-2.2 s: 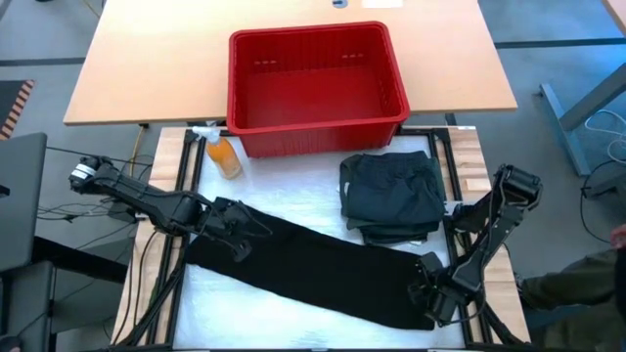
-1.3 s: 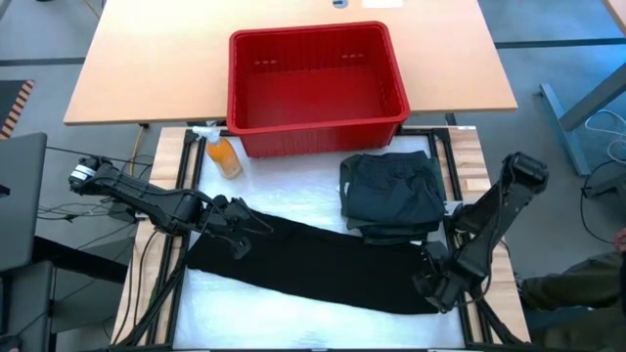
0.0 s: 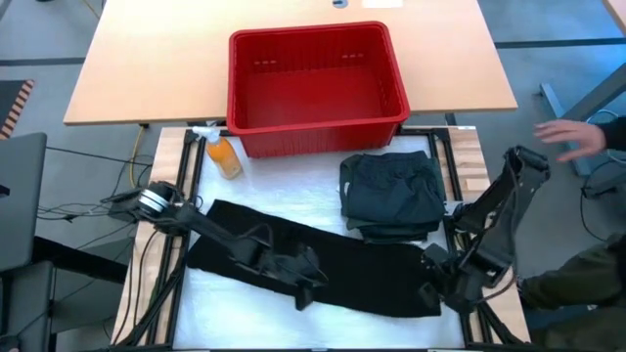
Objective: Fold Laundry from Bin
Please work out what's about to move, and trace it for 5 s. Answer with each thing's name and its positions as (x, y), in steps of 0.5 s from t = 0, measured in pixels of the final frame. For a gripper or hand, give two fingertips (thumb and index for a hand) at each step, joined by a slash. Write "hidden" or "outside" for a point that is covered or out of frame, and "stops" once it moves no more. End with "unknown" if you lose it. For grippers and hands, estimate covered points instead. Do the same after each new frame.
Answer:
black trousers: (320, 264) (351, 277) (362, 286) (361, 293) (350, 292) (332, 286) (328, 285) (325, 285) stops
left gripper: (308, 288)/(316, 275) (338, 299)/(344, 291) (353, 303)/(358, 297) (357, 304)/(363, 297) (323, 272)/(329, 266) (262, 219)/(269, 214) (257, 216)/(264, 211) (259, 221)/(265, 215) (287, 259)/(296, 246) (300, 282)/(308, 269) (287, 283)/(292, 279)
right gripper: (422, 293)/(422, 288) (459, 292)/(460, 287) (466, 288)/(467, 283) (451, 281)/(452, 276) (399, 282)/(399, 277) (323, 286)/(321, 282) (303, 270)/(301, 266) (296, 264)/(294, 258) (335, 297)/(338, 283) (362, 312)/(366, 298) (364, 300)/(365, 295)
human hand: (559, 159)/(541, 140) (589, 205)/(579, 189) (605, 194)/(598, 181) (612, 147)/(605, 134) outside outside outside outside outside outside outside

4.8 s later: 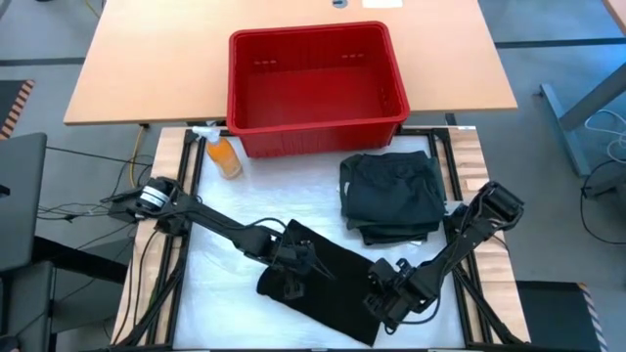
black trousers: (325, 284) (325, 278) (325, 277) (326, 279) (327, 284) (326, 287) (322, 286) (318, 285) (312, 282) (306, 279) (300, 275)
left gripper: (293, 281)/(298, 276) (278, 287)/(283, 284) (278, 289)/(283, 284) (276, 291)/(281, 285) (271, 291)/(276, 286) (269, 291)/(274, 286) (271, 290)/(277, 286) (274, 290)/(280, 285) (276, 290)/(282, 284) stops
right gripper: (366, 304)/(367, 299) (361, 293)/(362, 289) (366, 299)/(365, 290) (370, 306)/(368, 295) (372, 314)/(371, 307) (373, 314)/(373, 308) (374, 300)/(373, 294) (374, 285)/(374, 280) (372, 284)/(371, 279) (367, 292)/(366, 285) (363, 299)/(361, 291)

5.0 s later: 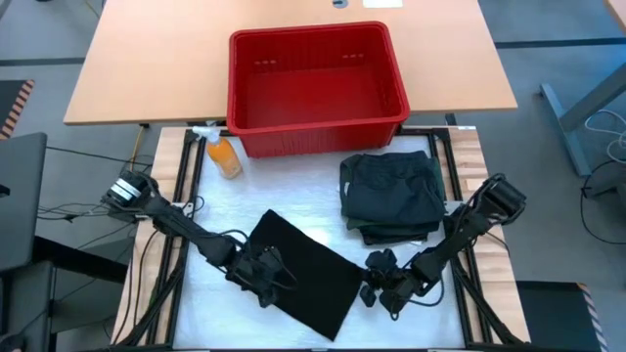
black trousers: (300, 275) (301, 274) (301, 274) (306, 275) (308, 274) (308, 274) (305, 272) (309, 275) (336, 282) (347, 285) (337, 288)
left gripper: (279, 290)/(285, 283) (279, 289)/(285, 281) (277, 286)/(285, 277) (262, 285)/(270, 274) (265, 287)/(275, 278) (269, 282)/(276, 272) (271, 280)/(277, 272) (278, 284)/(283, 279) (294, 284)/(298, 279) (306, 272)/(308, 267) (306, 270)/(308, 265)
right gripper: (363, 299)/(361, 291) (367, 301)/(364, 291) (363, 302)/(361, 292) (365, 305)/(363, 298) (371, 299)/(367, 287) (359, 311)/(359, 303) (350, 312)/(351, 307) (354, 311)/(354, 306) (386, 297)/(385, 292) (393, 286)/(391, 281) (366, 288)/(364, 283)

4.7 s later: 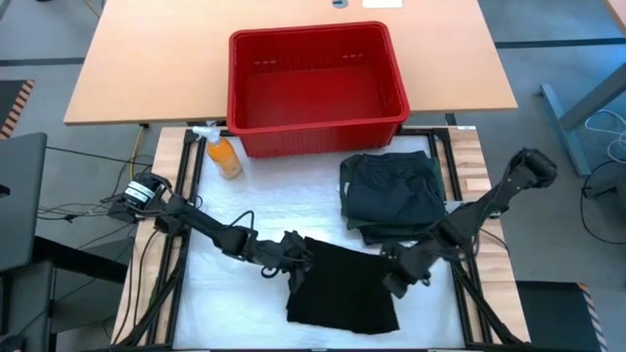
black trousers: (344, 286) (332, 288) (319, 290) (310, 291) (307, 290) (308, 290) (306, 289) (298, 285) (298, 285) (299, 281) (299, 277)
left gripper: (309, 265)/(311, 260) (304, 273)/(306, 268) (299, 281)/(301, 277) (295, 285)/(298, 281) (294, 284)/(297, 280) (294, 284)/(297, 280) (293, 281)/(296, 277) (277, 274)/(285, 265) (262, 287)/(272, 275) (267, 303)/(273, 296) (269, 303)/(274, 297)
right gripper: (387, 286)/(385, 282) (352, 288)/(350, 284) (317, 290)/(315, 286) (294, 290)/(292, 286) (289, 286)/(287, 282) (297, 279)/(293, 273) (322, 286)/(316, 274) (328, 314)/(328, 299) (325, 314)/(327, 308) (326, 302)/(327, 297) (326, 291)/(326, 285)

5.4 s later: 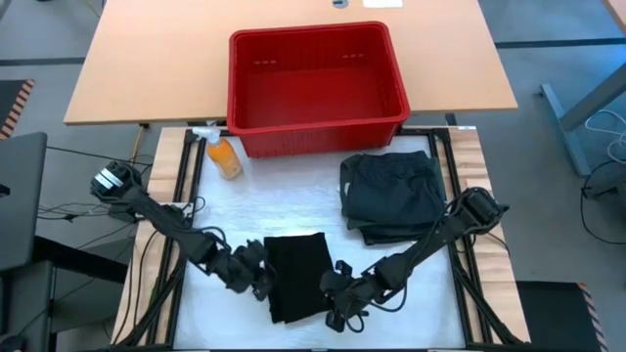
black trousers: (299, 277) (299, 277) (298, 277) (297, 277) (278, 273) (268, 272) (261, 271) stops
left gripper: (265, 294)/(275, 280) (277, 294)/(283, 287) (283, 291)/(287, 287) (279, 290)/(283, 286) (261, 279)/(265, 275) (251, 277)/(255, 273) (247, 276)/(252, 271) (252, 275)/(262, 265) (246, 267)/(251, 263) (246, 267)/(250, 263) (238, 267)/(247, 259)
right gripper: (322, 302)/(321, 291) (323, 302)/(323, 294) (323, 302)/(323, 294) (323, 304)/(323, 296) (316, 306)/(320, 295) (301, 302)/(304, 292) (287, 297)/(287, 290) (287, 297)/(287, 291) (292, 291)/(292, 286) (296, 286)/(296, 281) (271, 297)/(270, 288)

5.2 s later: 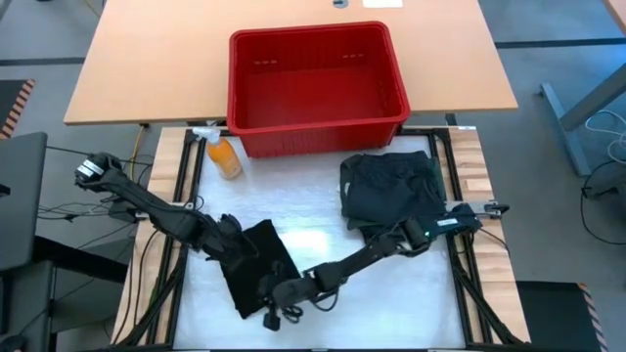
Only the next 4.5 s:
black trousers: (257, 268) (266, 276) (269, 278) (269, 278) (269, 278) (278, 282) (283, 283) (311, 260) (358, 222) (403, 188)
left gripper: (235, 267)/(246, 257) (234, 268)/(240, 263) (228, 264)/(237, 251) (232, 263)/(239, 253) (241, 263)/(245, 257) (256, 271)/(259, 265) (265, 275)/(267, 269) (289, 257)/(290, 251) (333, 227)/(335, 221) (386, 196)/(388, 191)
right gripper: (260, 301)/(259, 291) (275, 301)/(274, 295) (316, 304)/(308, 291) (314, 300)/(313, 293) (303, 294)/(309, 295) (305, 290)/(308, 288) (303, 291)/(305, 286) (330, 271)/(331, 265) (377, 234)/(377, 228) (419, 195)/(420, 190)

